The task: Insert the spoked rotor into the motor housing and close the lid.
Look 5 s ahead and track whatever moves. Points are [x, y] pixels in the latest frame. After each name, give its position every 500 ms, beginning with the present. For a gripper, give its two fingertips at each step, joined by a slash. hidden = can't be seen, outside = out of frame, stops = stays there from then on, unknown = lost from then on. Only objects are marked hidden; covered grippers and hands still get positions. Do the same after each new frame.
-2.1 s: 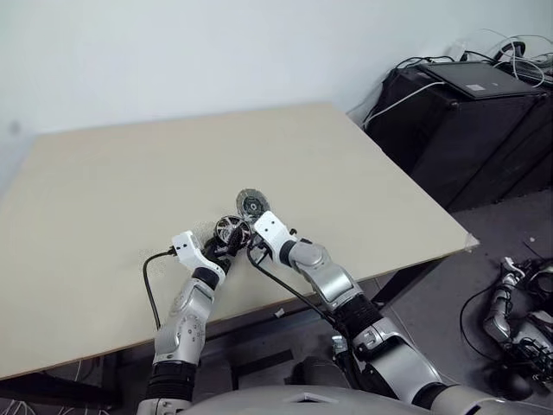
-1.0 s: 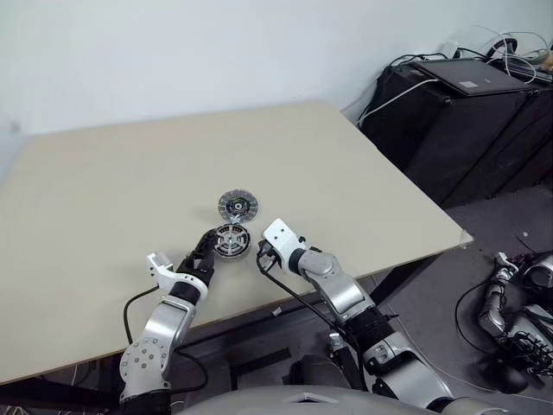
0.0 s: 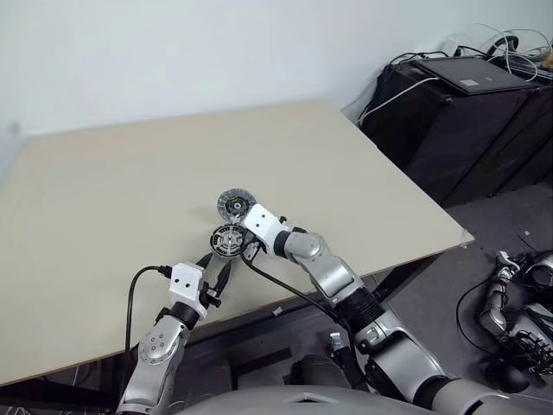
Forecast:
spoked rotor: [228, 239] [228, 240] [228, 241] [227, 241] [228, 241] [230, 238] [250, 233] [262, 238] [252, 243] [239, 242] [236, 241]
round gray motor housing: [228, 242] [228, 243] [228, 244] [228, 244] [228, 243] [230, 240] [249, 236] [259, 240] [250, 245] [239, 244] [236, 243]
round gray motor lid: [237, 206] [237, 206] [237, 207] [236, 207] [237, 208] [245, 213] [275, 215] [294, 229] [282, 229] [267, 222] [263, 227]
left gripper: [213, 252]/[231, 260] [219, 260]/[226, 264] [223, 264]/[225, 266] [224, 262]/[228, 263] [224, 268]/[226, 269] [223, 269]/[226, 270] [226, 265]/[229, 267] [229, 264]/[233, 265] [231, 266]/[234, 267] stops
right gripper: [243, 227]/[239, 237] [237, 233]/[233, 240] [233, 239]/[231, 245] [237, 242]/[238, 248] [236, 243]/[238, 249] [239, 237]/[241, 247] [254, 233]/[252, 244] [260, 234]/[256, 247] [245, 235]/[241, 247] [223, 233]/[221, 241] [209, 230]/[210, 234]

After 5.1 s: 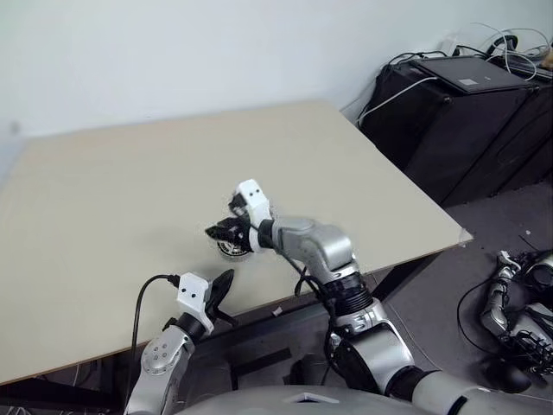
round gray motor lid: [263, 227] [262, 230] [262, 230] [261, 230] [248, 231] [235, 236] stops
right gripper: [206, 229]/[207, 233] [258, 226]/[257, 230] [298, 232]/[295, 237] [268, 227]/[267, 230] [251, 227]/[250, 230] [240, 237]/[238, 240] [235, 243]/[230, 250] [240, 229]/[223, 254] [242, 227]/[222, 251] stops

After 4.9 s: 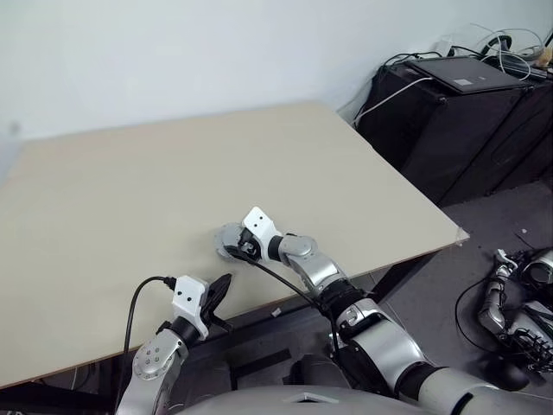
round gray motor housing: [233, 244] [233, 244] [234, 244] [236, 245] [237, 245] [240, 246] [241, 246] [243, 246] stops
round gray motor lid: [233, 240] [233, 240] [234, 241] [236, 241] [237, 241] [240, 241] [241, 241] [244, 241] stops
left gripper: [228, 273]/[232, 275] [228, 273]/[232, 275] [223, 262]/[227, 264] [218, 248]/[221, 250] [218, 232]/[221, 234] [226, 230]/[228, 232] [227, 232]/[228, 235] [229, 233]/[230, 236] stops
right gripper: [245, 228]/[225, 247] [242, 228]/[224, 248] [242, 228]/[225, 248] [242, 227]/[227, 247] [243, 227]/[228, 247] [245, 227]/[230, 247] [246, 227]/[231, 248] [254, 227]/[235, 246] [262, 225]/[248, 236] [257, 229]/[255, 234] [250, 235]/[253, 241]

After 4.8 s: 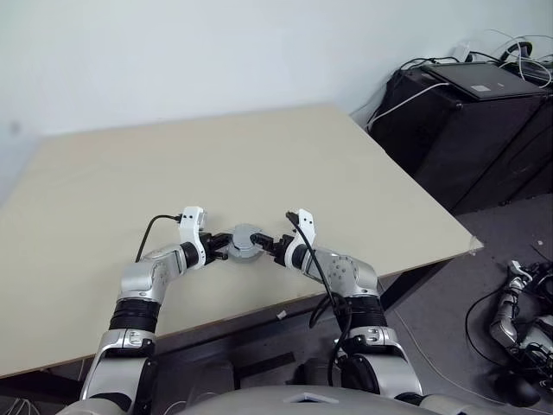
round gray motor housing: [246, 246] [246, 246] [245, 245] [244, 244] [243, 243] [243, 242] [242, 241] [246, 232] [247, 220] [233, 223] [221, 239]
round gray motor lid: [246, 240] [246, 240] [245, 240] [244, 239] [244, 238] [244, 237] [242, 235] [246, 227] [246, 214] [232, 218] [221, 234]
left gripper: [232, 233]/[232, 237] [232, 234]/[232, 238] [231, 234]/[231, 238] [229, 235]/[230, 239] [227, 235]/[228, 239] [226, 235]/[226, 239] [225, 236]/[226, 239] [224, 215]/[225, 221] [215, 232]/[215, 239] [207, 236]/[210, 249] [206, 231]/[209, 248]
right gripper: [253, 233]/[251, 239] [246, 238]/[257, 246] [248, 233]/[261, 250] [246, 233]/[259, 249] [245, 234]/[255, 247] [245, 236]/[251, 246] [246, 238]/[252, 247] [252, 229]/[259, 240] [255, 217]/[262, 230] [243, 220]/[251, 233] [232, 235]/[242, 246]

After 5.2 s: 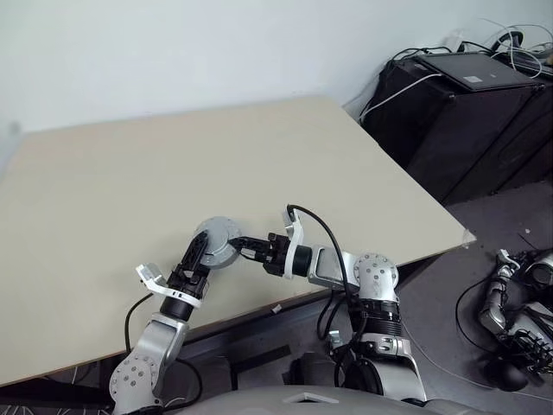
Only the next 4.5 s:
round gray motor housing: [218, 246] [218, 247] [219, 249] [209, 245] [189, 232] [187, 225] [181, 219] [183, 224] [184, 229] [184, 233]
round gray motor lid: [217, 240] [218, 242] [219, 244] [209, 241] [188, 227] [186, 221] [180, 214] [182, 219] [183, 225] [184, 228]
left gripper: [206, 230]/[209, 247] [208, 233]/[210, 249] [208, 237]/[210, 252] [200, 233]/[202, 248] [180, 221]/[183, 236] [180, 214]/[182, 229] [174, 206]/[177, 223] [179, 219]/[186, 235] [186, 252]/[205, 258] [194, 274]/[222, 277]
right gripper: [228, 241]/[239, 252] [229, 243]/[239, 253] [229, 245]/[239, 255] [242, 254]/[243, 265] [288, 238]/[265, 260] [297, 240]/[273, 264] [299, 241]/[274, 265] [299, 242]/[274, 265] [297, 244]/[273, 267] [298, 248]/[273, 270]

